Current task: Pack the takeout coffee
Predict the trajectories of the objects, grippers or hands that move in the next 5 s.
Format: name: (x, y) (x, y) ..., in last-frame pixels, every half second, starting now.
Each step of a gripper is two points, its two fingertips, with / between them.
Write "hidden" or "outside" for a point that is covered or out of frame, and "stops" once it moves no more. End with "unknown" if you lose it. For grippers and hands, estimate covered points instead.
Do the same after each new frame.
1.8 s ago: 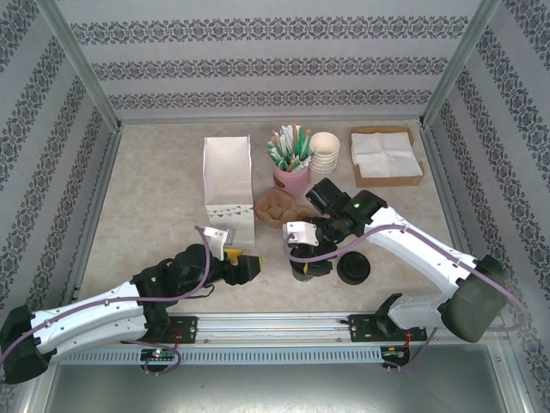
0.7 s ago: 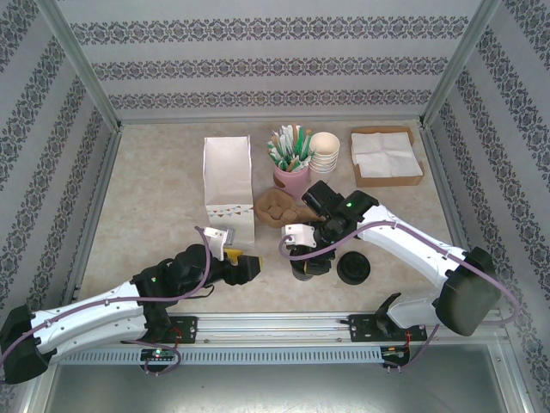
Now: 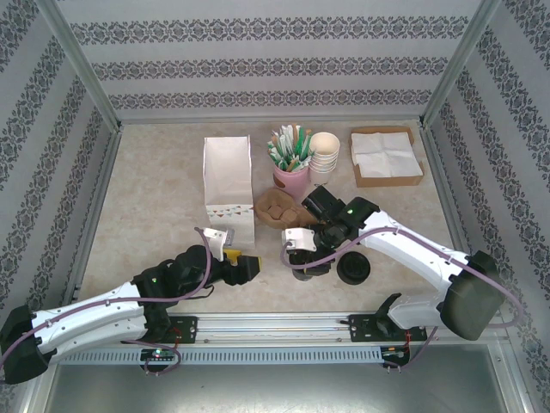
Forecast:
coffee cup with black lid: (302, 263) (302, 263) (327, 247) (345, 233) (348, 224) (348, 224) (350, 223) (353, 222) (356, 221) stops
robot's left gripper: (242, 254)/(261, 260) (242, 254)/(261, 260) (243, 253)/(261, 259) (239, 243)/(259, 250) (232, 235)/(254, 243) (232, 234)/(255, 242) (233, 235)/(256, 243) (233, 234)/(257, 242) (234, 234)/(258, 242) (234, 234)/(258, 242) (223, 230)/(248, 235)
robot's right gripper: (307, 269)/(305, 247) (307, 269)/(306, 247) (324, 253)/(331, 231) (341, 235)/(354, 217) (342, 225)/(358, 210) (341, 226)/(359, 211) (345, 222)/(364, 207) (347, 219)/(370, 204) (351, 217)/(372, 203) (352, 212)/(371, 200) (341, 185)/(353, 178)

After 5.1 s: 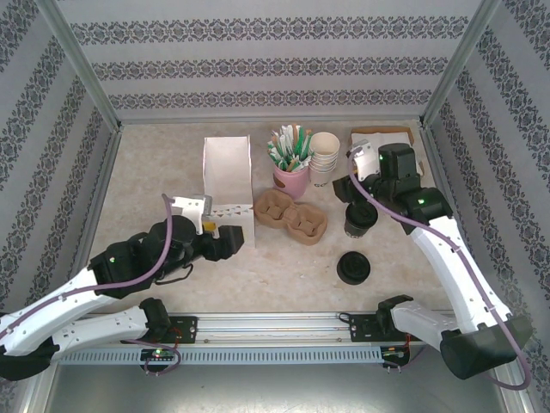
robot's left gripper: (217, 226)/(242, 230) (188, 205)/(220, 204) (179, 188)/(213, 183) (191, 193)/(221, 190) (192, 197)/(221, 196) stops
robot's right gripper: (337, 182)/(353, 175) (337, 178)/(368, 171) (302, 217)/(321, 197) (297, 228)/(307, 213) (295, 220)/(303, 202) (292, 223)/(298, 204) (290, 219)/(296, 203) stops

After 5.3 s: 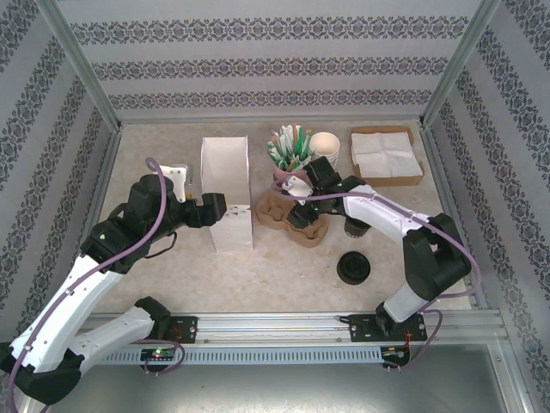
robot's right gripper: (291, 219)/(300, 207) (291, 223)/(302, 211) (286, 218)/(298, 206) (286, 220)/(296, 210) (285, 222)/(293, 212) (289, 225)/(297, 216) (295, 228)/(305, 219) (285, 221)/(295, 211) (285, 225)/(294, 214) (287, 225)/(295, 216) (293, 226)/(300, 220)

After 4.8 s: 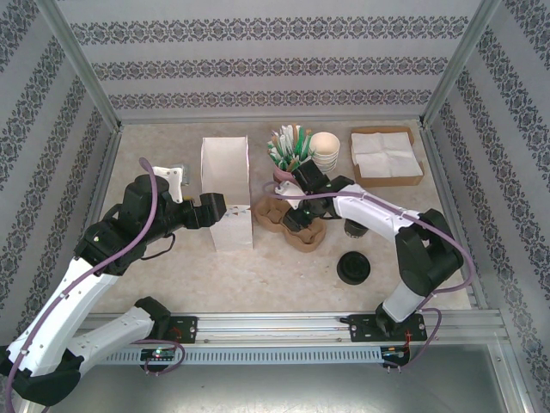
brown pulp cup carrier: (290, 221) (299, 228) (302, 230) stops
brown pulp cup carrier: (290, 223) (299, 230) (302, 232) stops
robot's left gripper: (194, 200)/(223, 200) (195, 201)/(223, 200) (197, 202)/(225, 201) (197, 202)/(225, 201) (198, 202)/(225, 201) (199, 203)/(226, 202) (199, 203)/(227, 202) (200, 203)/(227, 203) (201, 206)/(227, 204) (207, 216)/(227, 214) (227, 245)/(245, 244)
robot's right gripper: (289, 223)/(295, 216) (299, 229)/(306, 223) (299, 230)/(307, 224) (298, 232)/(307, 226) (298, 232)/(308, 226) (302, 230)/(314, 223) (310, 231)/(321, 224) (314, 234)/(325, 227) (318, 234)/(323, 231) (315, 233)/(322, 229) (302, 242)/(313, 234)

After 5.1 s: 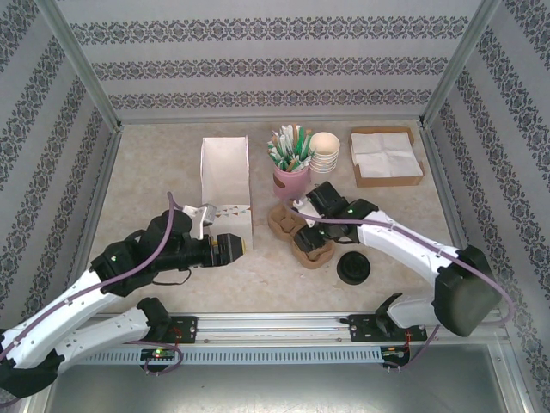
robot's left gripper: (227, 248)/(245, 247) (224, 245)/(242, 243) (219, 241)/(238, 243) (217, 239)/(237, 242) (216, 238)/(237, 241) (221, 246)/(241, 247) (245, 266)/(257, 264) (272, 269)/(283, 265) (283, 269)/(291, 264) (285, 271)/(293, 265) (289, 268)/(296, 261)
robot's right gripper: (300, 242)/(311, 233) (304, 239)/(308, 219) (311, 245)/(300, 217) (306, 245)/(295, 224) (305, 243)/(297, 230) (306, 240)/(298, 226) (306, 248)/(299, 233) stops

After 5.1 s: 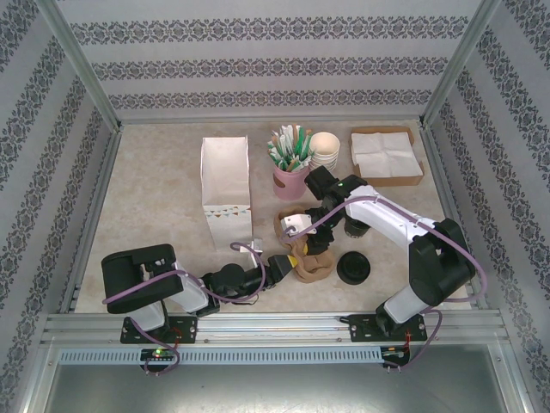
brown pulp cup carrier: (305, 243) (305, 242) (306, 240) (306, 239) (305, 240) (304, 242) (304, 242) (302, 241) (301, 240) (298, 231) (292, 216)
robot's left gripper: (290, 268)/(296, 261) (290, 268)/(296, 262) (290, 269)/(296, 262) (290, 271)/(296, 264) (284, 272)/(292, 265) (282, 271)/(290, 264) (283, 266)/(288, 259) (281, 269)/(287, 262) (281, 268)/(287, 261) (275, 257)/(283, 251) (219, 232)/(242, 233)
robot's right gripper: (305, 252)/(299, 236) (306, 251)/(301, 235) (306, 250)/(301, 235) (305, 249)/(301, 233) (305, 249)/(301, 234) (305, 251)/(301, 238) (303, 251)/(300, 238) (303, 251)/(300, 238) (300, 247)/(297, 233) (302, 241)/(301, 226) (302, 235)/(303, 219)

